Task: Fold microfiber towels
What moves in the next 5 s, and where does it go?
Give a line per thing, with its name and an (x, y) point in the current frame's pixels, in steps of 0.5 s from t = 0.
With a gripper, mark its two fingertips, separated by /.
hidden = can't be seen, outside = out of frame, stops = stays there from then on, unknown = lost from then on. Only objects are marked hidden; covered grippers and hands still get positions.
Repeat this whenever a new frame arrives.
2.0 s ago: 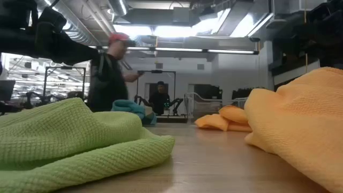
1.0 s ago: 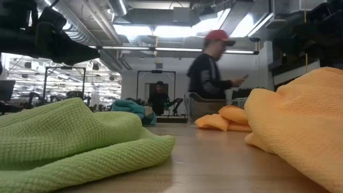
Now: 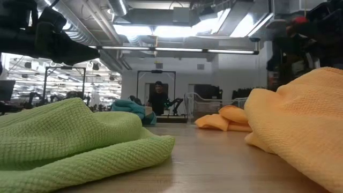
orange microfiber towel: (232, 120) (232, 120) (232, 120) (232, 120) (232, 120) (232, 120) (232, 120) (232, 120) (232, 119) (223, 98) (197, 84)
robot's left gripper: (100, 55)/(98, 53) (100, 55)/(98, 53) (100, 55)/(98, 53) (100, 54)/(98, 47) (100, 52)/(98, 45) (100, 52)/(98, 46) (100, 53)/(98, 46) (100, 53)/(98, 47) (100, 53)/(98, 46) (99, 22)/(97, 13) (137, 15)/(138, 8)
robot's right gripper: (294, 28)/(275, 40) (288, 30)/(272, 41) (269, 48)/(263, 60) (262, 57)/(260, 67) (258, 96)/(257, 97) (249, 116)/(246, 112) (243, 116)/(241, 111) (244, 119)/(243, 112) (243, 116)/(243, 115) (201, 57)/(201, 57) (188, 1)/(188, 1)

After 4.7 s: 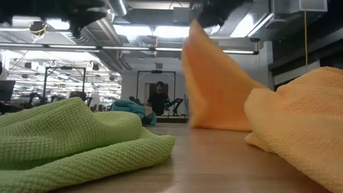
orange microfiber towel: (220, 90) (181, 80) (190, 76) (198, 77) (206, 78) (210, 76) (212, 74) (210, 73) (209, 69) (193, 64) (187, 62)
robot's left gripper: (109, 13)/(107, 4) (158, 6)/outside (183, 27)/(187, 23) (181, 23)/(184, 21) (190, 8)/(193, 1) (202, 7)/outside (206, 15)/(207, 7) (208, 41)/(210, 38) (194, 35)/(194, 35) outside outside
robot's right gripper: (190, 29)/(190, 29) (189, 0)/(189, 0) outside outside outside outside outside outside outside (221, 14)/(221, 14) (224, 5)/(224, 5)

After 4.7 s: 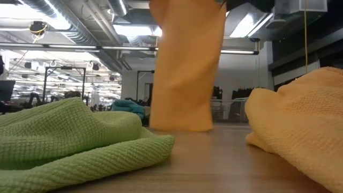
orange microfiber towel: (185, 61) (188, 62) (196, 65) (215, 74) (213, 93) (212, 113) (213, 125) (214, 128) stops
robot's left gripper: outside (170, 5)/(170, 5) (171, 3)/(171, 3) (183, 15)/(183, 15) (194, 70)/(194, 70) (198, 85)/(198, 85) (191, 80)/(193, 79) (164, 96)/(162, 94) (165, 109)/(162, 111) (167, 112)/(163, 114) (164, 135)/(159, 137)
robot's right gripper: (223, 13)/(223, 13) (226, 5)/(226, 5) (244, 13)/(244, 13) (282, 15)/(282, 15) (277, 80)/(277, 80) (281, 100)/(278, 98) (298, 103)/(288, 98) (316, 94)/(302, 95) (341, 109)/(316, 112) outside/(328, 143) outside/(328, 148)

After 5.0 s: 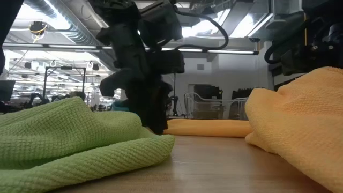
orange microfiber towel: (214, 128) (214, 128) (214, 128) (214, 128) (214, 128) (216, 126) (222, 105) (228, 76) (232, 57) (225, 79) (212, 103)
robot's left gripper: (164, 135)/(159, 137) (169, 131)/(165, 133) (172, 124)/(167, 129) (171, 131)/(165, 139) (164, 137)/(160, 141) (164, 136)/(164, 136) (169, 84)/(169, 84) (166, 27)/(166, 27) (163, 18)/(163, 18) (173, 31)/(173, 31) (165, 98)/(165, 98)
robot's right gripper: outside/(328, 148) outside/(329, 148) outside/(328, 148) outside/(328, 148) outside/(328, 148) (329, 147)/(329, 146) (290, 79)/(290, 79) (292, 20)/(292, 20) (300, 15)/(299, 15) (290, 43)/(290, 43) (251, 99)/(251, 99)

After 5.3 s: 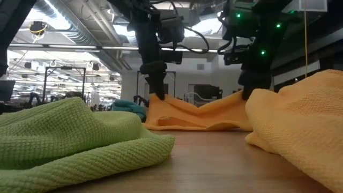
orange microfiber towel: (204, 114) (209, 114) (217, 124) (222, 125) (225, 127) stops
orange microfiber towel: (306, 127) (306, 127) (306, 127) (306, 127) (306, 127) (306, 127) (306, 127) (306, 127) (306, 127) (306, 127) (268, 146)
robot's left gripper: (163, 99)/(163, 99) (159, 98)/(159, 98) (141, 123)/(141, 123) (138, 124)/(135, 125) (144, 97)/(140, 96) (128, 49)/(126, 46) (128, 38)/(130, 36) (125, 47)/(127, 46) (198, 19)/(200, 1) (296, 75)/(308, 64) (211, 160)/(210, 165)
robot's right gripper: (246, 100)/(246, 100) (260, 103)/(260, 103) (282, 134)/(282, 133) (295, 139)/(290, 137) (301, 121)/(292, 120) (235, 98)/(237, 98) (205, 105)/(215, 109) (203, 90)/(212, 94) (249, 39)/(252, 50) (262, 24)/(264, 35) (263, 38)/(265, 48)

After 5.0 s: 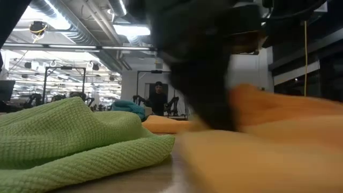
orange microfiber towel: (225, 127) (225, 127) (225, 127) (225, 127) (225, 127) (221, 129) (212, 137) (212, 140) (226, 139) (229, 139) (221, 138)
orange microfiber towel: (268, 146) (64, 128) (58, 118) stops
robot's left gripper: (211, 160)/(210, 165) (76, 125)/(57, 129) (75, 84)/(65, 85) (143, 81)/(143, 78) (155, 71)/(155, 68) stops
robot's right gripper: (263, 38)/(265, 48) (263, 46)/(266, 54) (263, 46)/(265, 54) (240, 69)/(243, 74) (187, 111)/(199, 113) (200, 128)/(212, 128) (198, 155)/(199, 148) (234, 114)/(224, 116) (228, 97)/(237, 101) (222, 127)/(231, 127) (225, 147)/(231, 141)

